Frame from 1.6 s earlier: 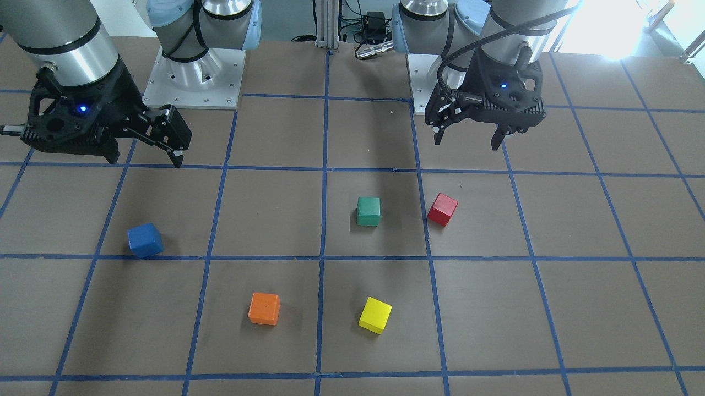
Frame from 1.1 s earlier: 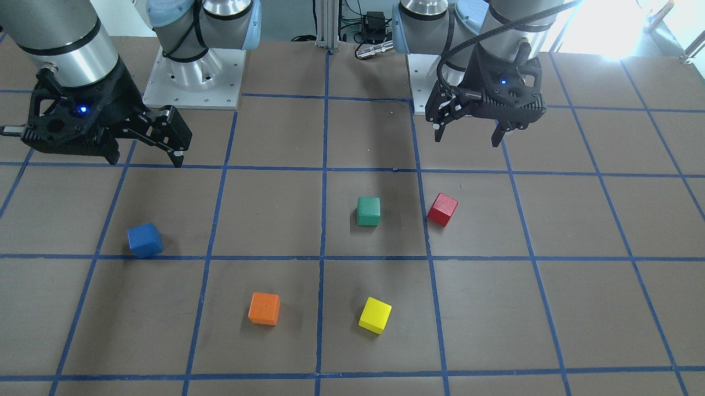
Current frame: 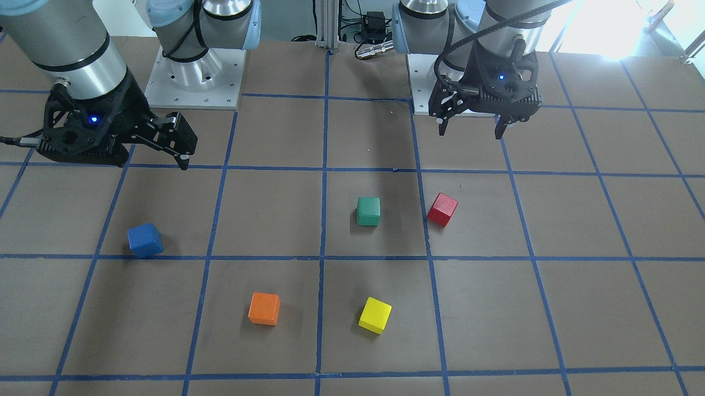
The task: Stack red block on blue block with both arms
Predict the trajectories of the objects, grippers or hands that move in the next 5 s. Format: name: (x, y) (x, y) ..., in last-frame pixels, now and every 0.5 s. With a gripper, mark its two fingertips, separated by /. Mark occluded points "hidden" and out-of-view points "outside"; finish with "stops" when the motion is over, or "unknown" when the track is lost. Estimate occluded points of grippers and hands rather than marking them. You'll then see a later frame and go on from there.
robot's left gripper: (495, 136)/(443, 133) (493, 135)/(443, 132) (488, 137)/(438, 132) (481, 136)/(432, 129) (486, 141)/(436, 134) (480, 160)/(434, 146) (464, 194)/(426, 174) (459, 210)/(424, 191) (460, 219)/(425, 202) stops

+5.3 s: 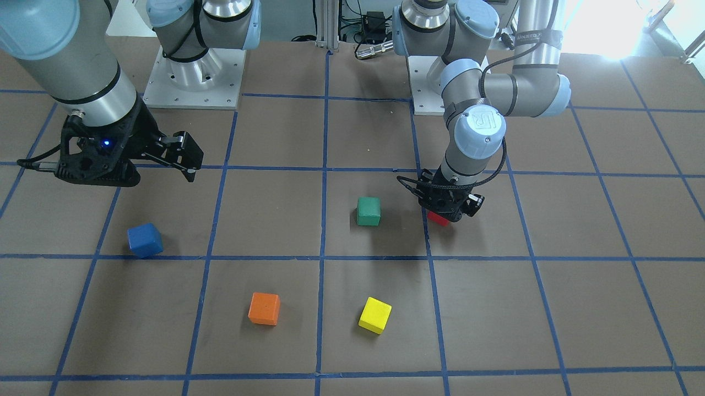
red block: (443, 209) (434, 217) (424, 224) (404, 232) (357, 240) (325, 244) (320, 244) stops
robot's left gripper: (457, 214)/(431, 201) (466, 221)/(445, 212) (465, 224)/(440, 219) (415, 232)/(389, 230) (357, 241)/(332, 241) (325, 244)/(302, 243) (324, 241)/(301, 241) (333, 237)/(291, 236) (362, 212)/(315, 212) (433, 192)/(380, 194) (480, 173)/(429, 172)

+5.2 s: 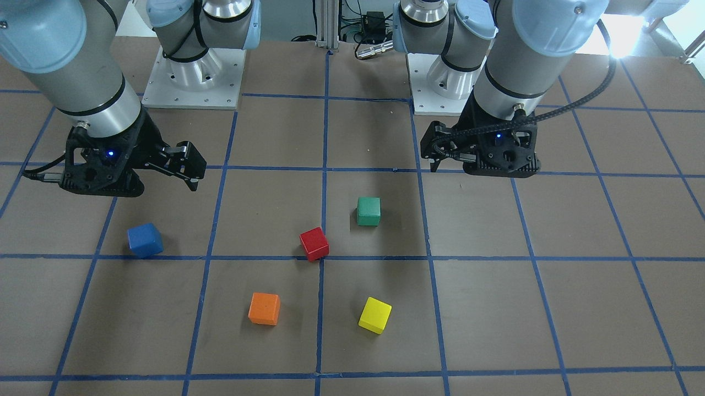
red block: (315, 244) (315, 244) (315, 244) (315, 244) (315, 244) (315, 244) (311, 244) (302, 243) (288, 240) (218, 223) (180, 209)
robot's left gripper: (486, 170)/(434, 168) (500, 158)/(449, 156) (501, 157)/(450, 156) (495, 165)/(446, 164) stops
robot's right gripper: (194, 186)/(139, 184) (203, 190)/(150, 187) (247, 202)/(196, 204) (299, 211)/(253, 217) (323, 230)/(281, 238) (332, 232)/(292, 240) (331, 234)/(295, 241) (324, 237)/(300, 242) (303, 231)/(279, 234) (235, 214)/(208, 214) (191, 199)/(163, 203)

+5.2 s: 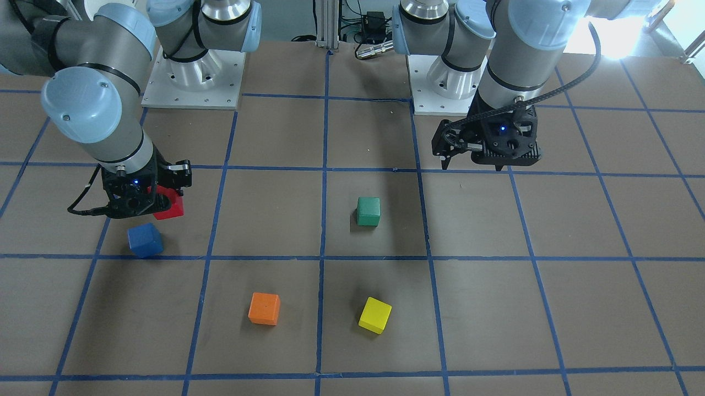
red block: (167, 204) (153, 206) (143, 212) (136, 220) (133, 226) stops
robot's right gripper: (181, 193)/(153, 198) (162, 196)/(135, 201) (154, 200)/(126, 207) (143, 210)/(116, 218) (146, 212)/(120, 219) (145, 218)/(118, 225) (148, 219)/(122, 226) (154, 216)/(112, 227) (141, 206)/(92, 215) (171, 182)/(118, 189) (202, 158)/(145, 163)

